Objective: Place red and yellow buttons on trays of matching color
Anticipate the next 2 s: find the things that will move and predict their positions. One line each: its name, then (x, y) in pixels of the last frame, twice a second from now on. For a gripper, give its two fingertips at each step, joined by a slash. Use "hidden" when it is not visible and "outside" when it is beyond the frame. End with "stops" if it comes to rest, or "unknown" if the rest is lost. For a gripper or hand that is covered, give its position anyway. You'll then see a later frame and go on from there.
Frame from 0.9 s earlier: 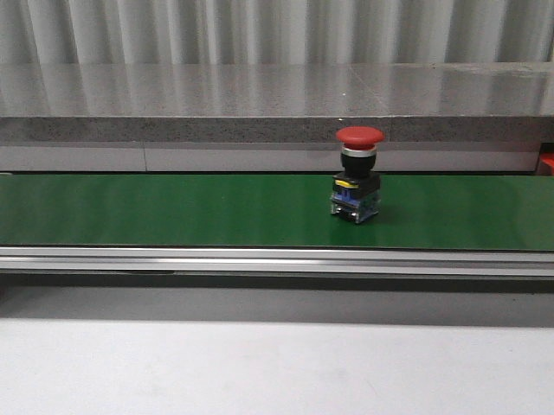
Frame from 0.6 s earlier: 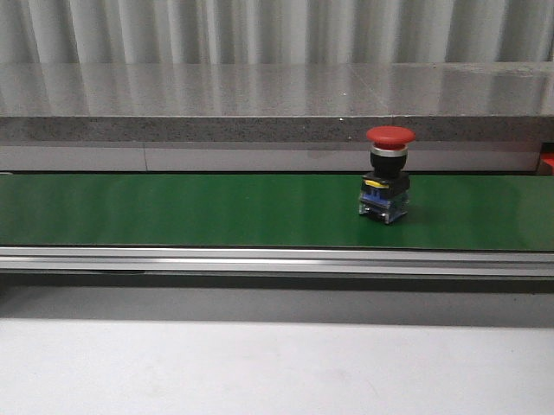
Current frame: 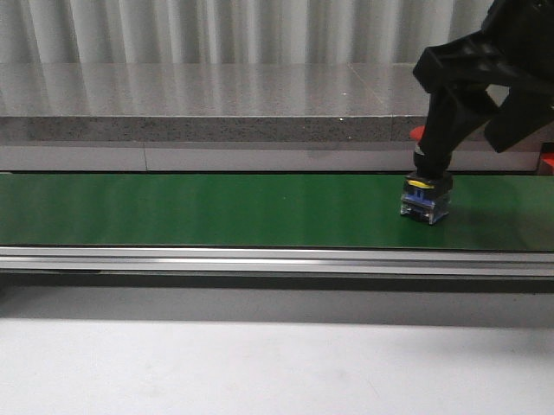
red mushroom push button: (428, 176) (458, 176) hidden hidden hidden
robot's right gripper: (442, 146)/(493, 139) (432, 166)/(464, 161) outside outside outside

